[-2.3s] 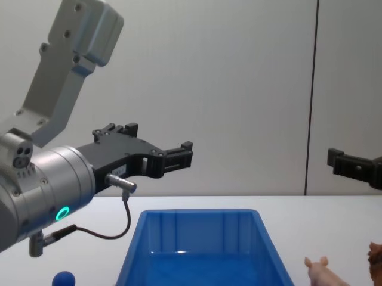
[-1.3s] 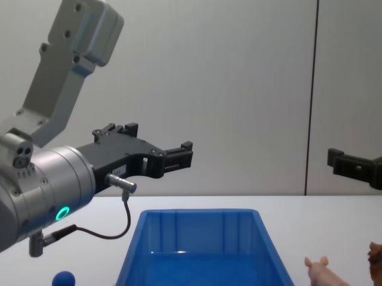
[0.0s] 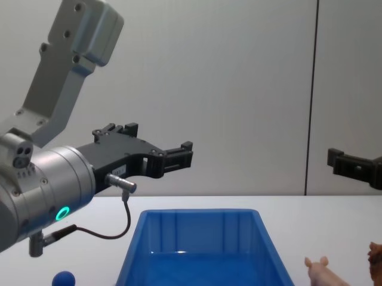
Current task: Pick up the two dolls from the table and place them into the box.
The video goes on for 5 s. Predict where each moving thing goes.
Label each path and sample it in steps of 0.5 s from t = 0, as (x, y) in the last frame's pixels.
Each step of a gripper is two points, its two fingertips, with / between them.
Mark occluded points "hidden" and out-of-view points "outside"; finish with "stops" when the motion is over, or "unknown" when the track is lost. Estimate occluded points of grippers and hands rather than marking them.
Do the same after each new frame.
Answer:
brown toy lion: (381, 273) (381, 273) (381, 273) (381, 273) (381, 273) (381, 273) (381, 273) (366, 245) (346, 210) (306, 181) (218, 241)
right gripper: (333, 159)/(381, 150) (342, 178)/(381, 169) (352, 196)/(381, 187) (361, 214)/(381, 206) (369, 249)/(381, 240) outside outside outside outside (301, 195)/(325, 190) (231, 210)/(262, 202)

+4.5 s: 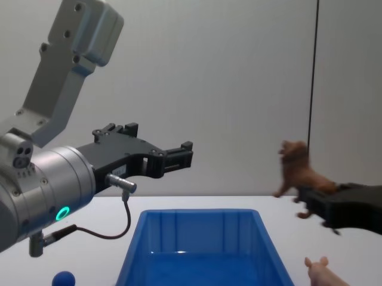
brown toy lion: (306, 181) (218, 241) (186, 272) (189, 276) stops
pink toy pig: (326, 281) (326, 281) (326, 281) (326, 281) (326, 281) (327, 281) (327, 280) (328, 279) (329, 271) (318, 225) (276, 194)
right gripper: (301, 195)/(325, 190) (231, 210)/(262, 202) (204, 214)/(249, 203) (236, 207)/(290, 194) (279, 220)/(337, 207) (311, 244)/(369, 233) (316, 260)/(363, 253) (321, 275)/(356, 272) (323, 282)/(350, 279) (308, 239)/(333, 233) (268, 207)/(291, 201)

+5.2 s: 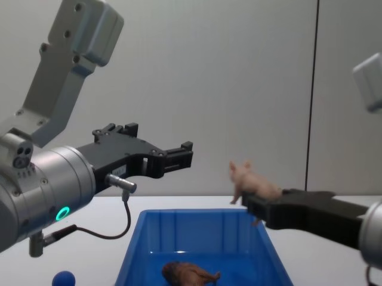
pink toy pig: (254, 188) (236, 269) stops
left gripper: (133, 130)/(188, 153) (133, 130)/(188, 153) (133, 130)/(188, 153) (133, 130)/(188, 153) (126, 135)/(181, 157) (90, 154)/(147, 174) (48, 188)/(107, 207) (32, 220)/(89, 238) (35, 245)/(88, 260) (41, 263)/(89, 274) (44, 268)/(82, 276)
right gripper: (247, 201)/(270, 195) (212, 213)/(255, 205) (240, 203)/(292, 191) (282, 198)/(340, 188) (309, 198)/(371, 188) (316, 197)/(378, 188) (318, 197)/(381, 188) stops

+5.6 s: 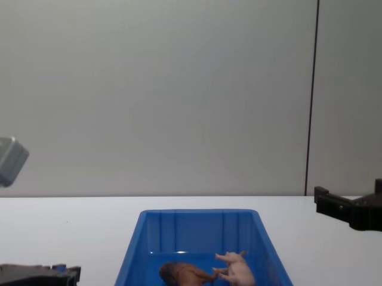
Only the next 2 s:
blue rounded toy: (61, 284) (79, 238) (113, 193) (149, 242) (162, 283)
left gripper: (48, 275)/(75, 278) (66, 224)/(93, 226) (102, 177)/(128, 179) (150, 148)/(179, 153) (181, 131)/(223, 140)

